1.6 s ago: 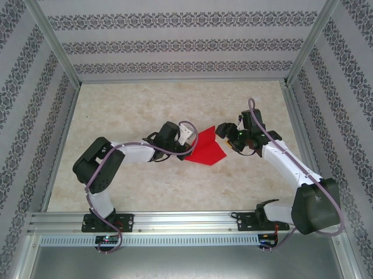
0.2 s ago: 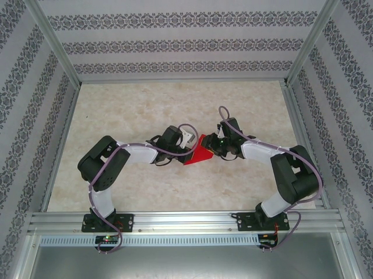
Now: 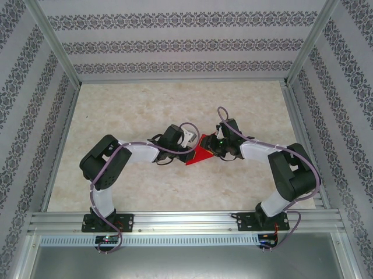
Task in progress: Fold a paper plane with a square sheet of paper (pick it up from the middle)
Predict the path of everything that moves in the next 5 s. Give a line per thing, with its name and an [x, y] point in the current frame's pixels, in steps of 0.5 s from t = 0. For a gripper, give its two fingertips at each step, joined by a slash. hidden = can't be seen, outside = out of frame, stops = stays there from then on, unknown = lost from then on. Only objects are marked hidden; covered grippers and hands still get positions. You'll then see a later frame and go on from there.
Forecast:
red folded paper: [203, 150] [204, 150] [205, 150] [205, 150] [206, 150] [205, 150] [205, 150] [206, 150] [207, 150] [211, 150] [212, 151]
robot's right gripper: [200, 146]/[206, 149] [200, 148]/[206, 152] [201, 148]/[208, 152] [201, 148]/[208, 153] [201, 148]/[208, 153] [202, 148]/[209, 153] [203, 148]/[209, 153] [204, 149]/[209, 153] [205, 150]/[209, 153] [207, 148]/[213, 152] [211, 148]/[219, 153]

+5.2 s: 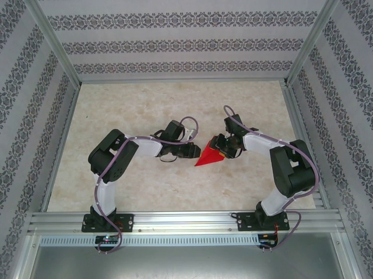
robot's left gripper: [198, 155]/[201, 155] [199, 153]/[202, 152] [205, 152]/[207, 152] [205, 156]/[207, 156] [205, 157]/[206, 157] stops
robot's right gripper: [211, 148]/[219, 153] [213, 148]/[221, 153] [213, 149]/[221, 154] [213, 149]/[221, 154] [214, 150]/[221, 155] [215, 151]/[221, 155] [215, 151]/[221, 155] [215, 151]/[221, 155] [213, 143]/[219, 147] [209, 150]/[209, 150] [207, 152]/[207, 152]

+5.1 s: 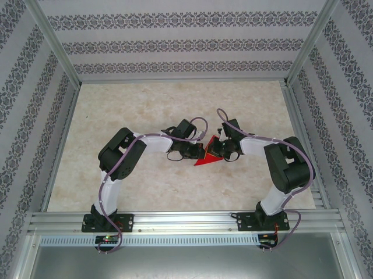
robot's right gripper: [207, 152]/[207, 152] [214, 151]/[214, 151] [210, 148]/[210, 148] [223, 145]/[223, 145] [226, 144]/[226, 144] [228, 141]/[228, 141] [219, 139]/[219, 139] [209, 151]/[209, 151] stops

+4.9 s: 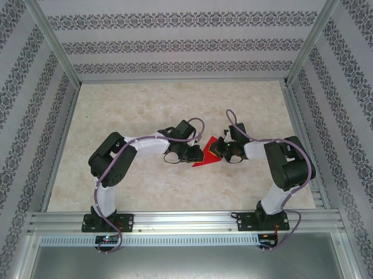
robot's right gripper: [209, 151]/[209, 151] [209, 151]/[209, 151] [209, 151]/[209, 151] [209, 151]/[209, 151] [209, 151]/[209, 151] [209, 151]/[209, 151] [208, 150]/[208, 150] [208, 150]/[208, 150] [206, 150]/[206, 150] [202, 154]/[202, 154] [219, 144]/[219, 144]

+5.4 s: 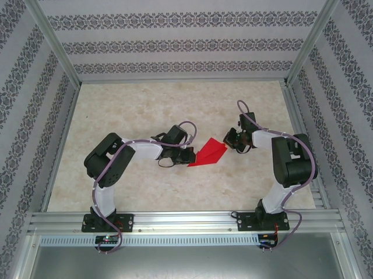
red folded paper: [210, 153] [207, 154] [205, 154] [203, 151] [197, 135] [189, 120] [186, 122] [179, 123] [170, 130] [168, 137] [169, 139]
robot's left gripper: [194, 162]/[194, 161] [191, 147]/[200, 147] [172, 137]/[187, 134] [159, 135]/[175, 130] [165, 138]/[176, 129] [181, 130]/[185, 124] [183, 127]/[184, 125] [171, 125]/[172, 125] [157, 133]/[158, 133] [171, 138]/[182, 140] [144, 128]/[161, 124]
robot's right gripper: [225, 142]/[225, 142] [219, 141]/[226, 147] [207, 149]/[213, 154] [202, 148]/[204, 149] [196, 126]/[197, 127] [185, 116]/[186, 117] [185, 119]/[185, 120] [204, 112]/[214, 120] [214, 128]/[227, 136] [217, 133]/[230, 140] [179, 138]/[186, 141]

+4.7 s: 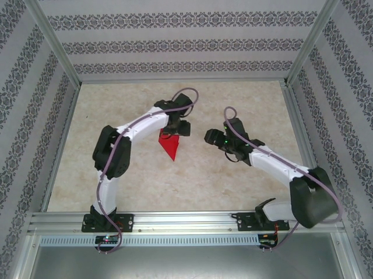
red folded paper: [170, 140] [169, 139] [177, 145] [184, 149] [184, 148] stops
robot's left gripper: [171, 133]/[184, 134] [133, 135]/[151, 128] [131, 136]/[150, 128] [137, 141]/[154, 133] [149, 149]/[164, 139] [162, 152]/[173, 143] [173, 156]/[180, 149] [181, 153]/[183, 151] [184, 150]/[185, 150] stops
robot's right gripper: [207, 137]/[220, 143] [165, 139]/[171, 140] [168, 146]/[174, 148] [186, 157]/[191, 155] [185, 150]/[191, 151] [189, 151]/[193, 153] [190, 149]/[194, 152] [190, 149]/[194, 152] [192, 148]/[200, 147] [187, 160]/[194, 153] [186, 156]/[192, 150]

